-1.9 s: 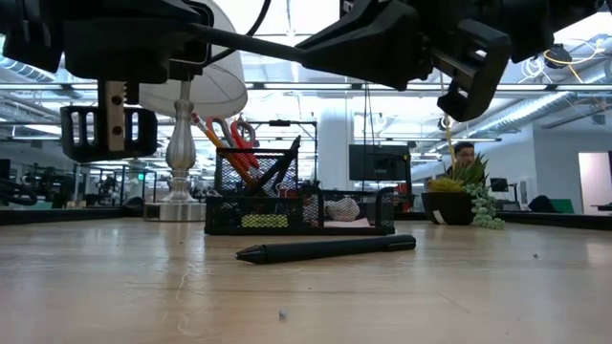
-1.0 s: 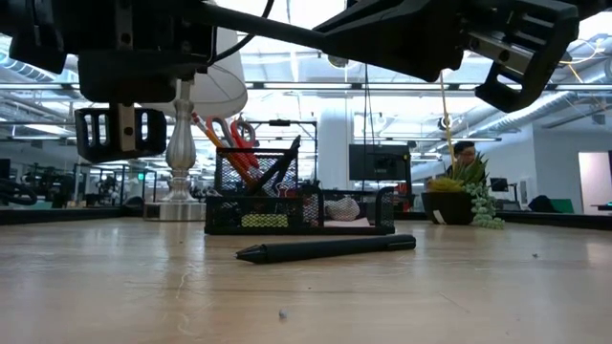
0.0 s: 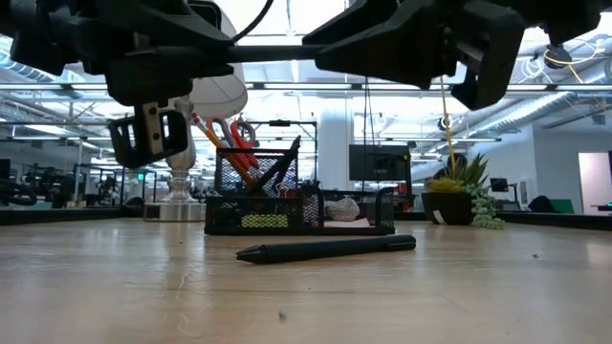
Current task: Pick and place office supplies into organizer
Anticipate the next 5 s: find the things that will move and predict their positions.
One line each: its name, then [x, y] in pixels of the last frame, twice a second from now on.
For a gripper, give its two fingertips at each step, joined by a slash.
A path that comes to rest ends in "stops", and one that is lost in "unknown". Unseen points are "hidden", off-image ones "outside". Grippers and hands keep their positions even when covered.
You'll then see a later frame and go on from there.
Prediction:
black pen 1: [254, 54] [267, 35] [275, 26] [275, 28] [274, 26] [273, 23] [280, 34] [288, 50] [289, 66] [289, 82] [284, 90]
robot's left gripper: [220, 64]/[220, 51] [246, 68]/[246, 57] [274, 28]/[272, 18] [285, 33]/[284, 22] [287, 25]/[285, 12] [287, 25]/[285, 12] [289, 47]/[286, 15] [277, 95]/[267, 25] [275, 81]/outside [241, 51]/outside outside
robot's right gripper: [312, 64]/[302, 49] outside outside/[399, 30] outside/[354, 7] outside/[335, 8] outside outside [317, 5]/[316, 10] [320, 7]/[319, 12] [320, 21]/[319, 26] [308, 51]/[308, 53]

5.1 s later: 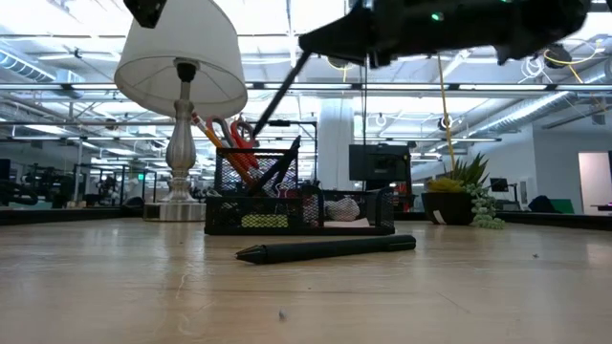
black pen 1: [282, 91] [278, 119] [282, 137] [286, 143] [289, 146] [283, 157] [274, 173] stops
robot's left gripper: outside outside outside outside [203, 2]/outside [204, 5]/outside [201, 15]/outside [216, 33]/outside [219, 27]/outside stops
robot's right gripper: [300, 43]/[301, 45] [283, 73]/[285, 73] [276, 93]/[277, 93] [268, 68]/[273, 66] [286, 77]/[293, 72] [294, 122]/[297, 116] [309, 61]/[311, 58] [386, 138]/[366, 140] [428, 170]/[401, 173] [416, 164]/[391, 169] [412, 159]/[389, 165]

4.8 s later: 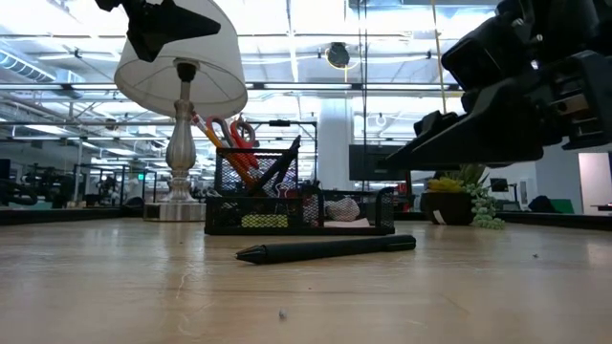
black pen 2: [326, 248] [326, 248] [326, 248] [324, 249] [314, 249] [304, 250] [298, 250] [295, 250] [292, 248] [297, 229] [308, 198]
robot's right gripper: [412, 160]/[389, 165] [415, 165]/[391, 169] [428, 180]/[401, 180] [431, 206]/[403, 205] [431, 257]/[395, 247] [436, 181]/[393, 183] [412, 221]/[382, 217] [409, 276]/[376, 266] [399, 276]/[385, 271] [392, 249]/[382, 247] [377, 202]/[370, 200]

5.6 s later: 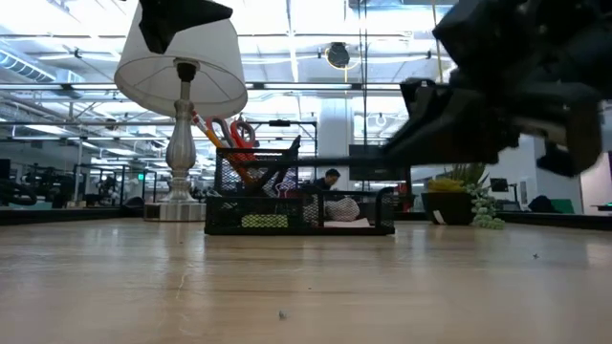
black pen 2: [321, 161] [324, 161] [323, 159] [323, 159] [302, 142] [292, 103] [300, 96] [296, 124] [280, 153] [270, 171] [270, 171]
robot's left gripper: [231, 11]/outside outside outside outside [232, 4]/outside [231, 6]/outside [230, 9]/outside [231, 9]/outside [230, 11]/outside [229, 16]/outside [229, 18]/outside
robot's right gripper: [385, 166]/[380, 163] [388, 159]/[383, 156] [388, 158]/[382, 154] [388, 158]/[382, 154] [366, 128]/[362, 124] [341, 97]/[339, 91] [345, 77]/[342, 70] [341, 91]/[337, 84] [330, 125]/[324, 118] [305, 111]/[294, 89] [329, 82]/[336, 60]

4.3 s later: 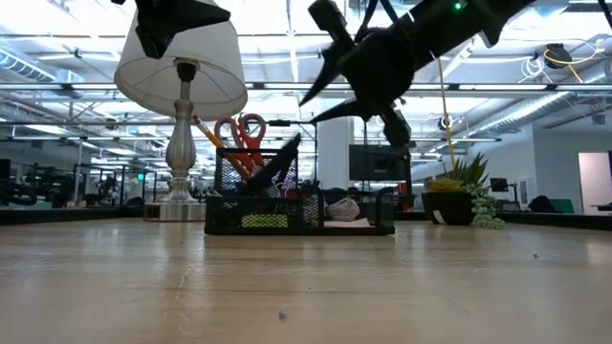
robot's left gripper: [229, 14]/outside [228, 17]/outside [231, 17]/outside [224, 43]/[216, 5] [224, 91]/[212, 62] [176, 96]/[151, 67] [170, 73]/[143, 43] [149, 66]/[123, 38] [142, 77]/[114, 52] [128, 62]/[94, 33] [122, 74]/[86, 51]
robot's right gripper: [311, 120]/[302, 107] [313, 63]/[318, 37] [356, 110]/[350, 100] [466, 133]/[422, 144] [473, 123]/[438, 135] [496, 89]/[463, 102] [484, 84]/[457, 95] [502, 78]/[475, 88] [504, 99]/[479, 107] [513, 81]/[487, 91] [506, 104]/[482, 110]

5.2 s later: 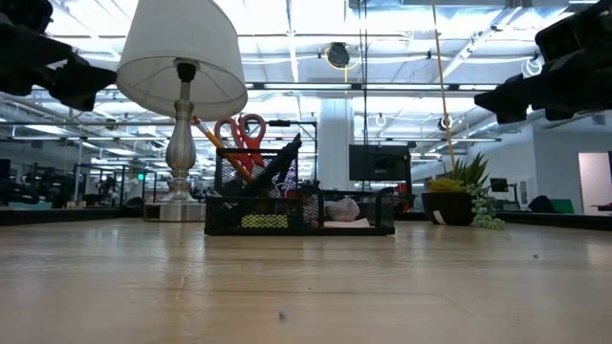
robot's left gripper: [115, 76]/[71, 52] [131, 97]/[98, 77] [141, 107]/[115, 89] stops

